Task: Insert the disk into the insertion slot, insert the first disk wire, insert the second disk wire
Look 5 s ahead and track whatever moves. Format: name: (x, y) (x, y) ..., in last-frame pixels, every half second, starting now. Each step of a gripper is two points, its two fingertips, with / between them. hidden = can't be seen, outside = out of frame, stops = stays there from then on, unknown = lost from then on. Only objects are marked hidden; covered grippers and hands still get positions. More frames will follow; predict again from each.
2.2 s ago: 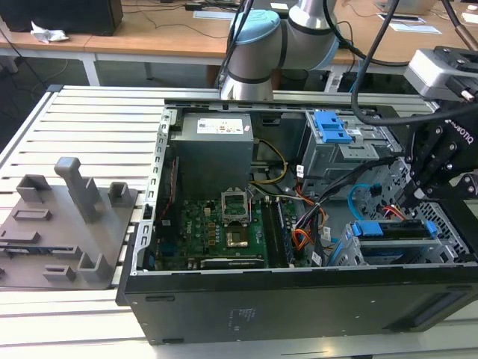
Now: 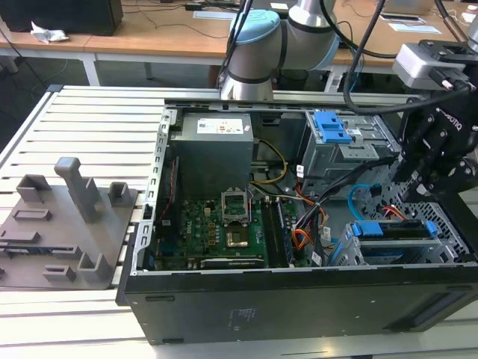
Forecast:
gripper: (396, 180)/(406, 198) (393, 174)/(402, 192) (389, 174)/(399, 192) (386, 174)/(396, 192) (384, 175)/(393, 193) (377, 175)/(386, 193) (370, 179)/(380, 196) (368, 182)/(379, 200) (368, 183)/(378, 200) (372, 190)/(374, 194) (372, 190)/(374, 194)

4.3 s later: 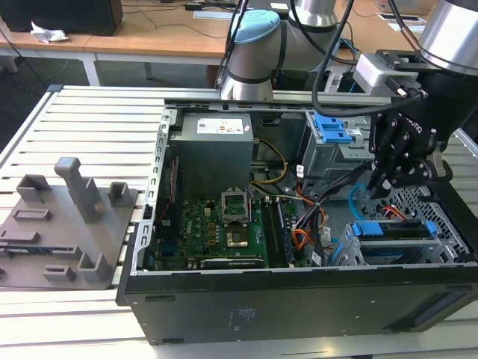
blue SATA data cable: (361, 197) (362, 198) (363, 198) (364, 199) (366, 200) (367, 202) (368, 204) (368, 205) (369, 205) stops
gripper: (370, 187)/(376, 197) (372, 190)/(374, 194) (372, 190)/(374, 194) (375, 191)/(377, 194) (380, 198)/(382, 202) (382, 204)/(385, 208) (384, 207)/(387, 211) (385, 210)/(387, 214) (385, 211)/(388, 216) (388, 213)/(391, 217) (391, 215)/(393, 219)

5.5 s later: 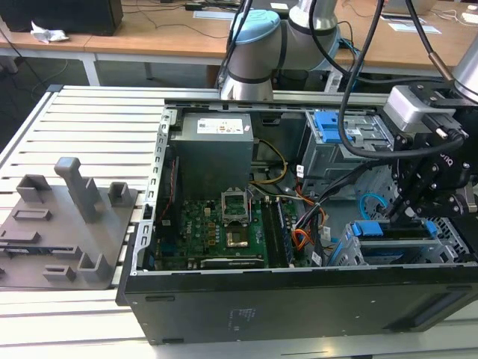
gripper: (393, 216)/(396, 220) (395, 217)/(397, 221) (396, 220)/(398, 224) (395, 222)/(397, 226) (394, 222)/(397, 227) (395, 218)/(400, 226) (402, 210)/(405, 215) (406, 208)/(406, 208) (402, 207)/(402, 207) (396, 206)/(396, 207) (404, 194)/(405, 195)

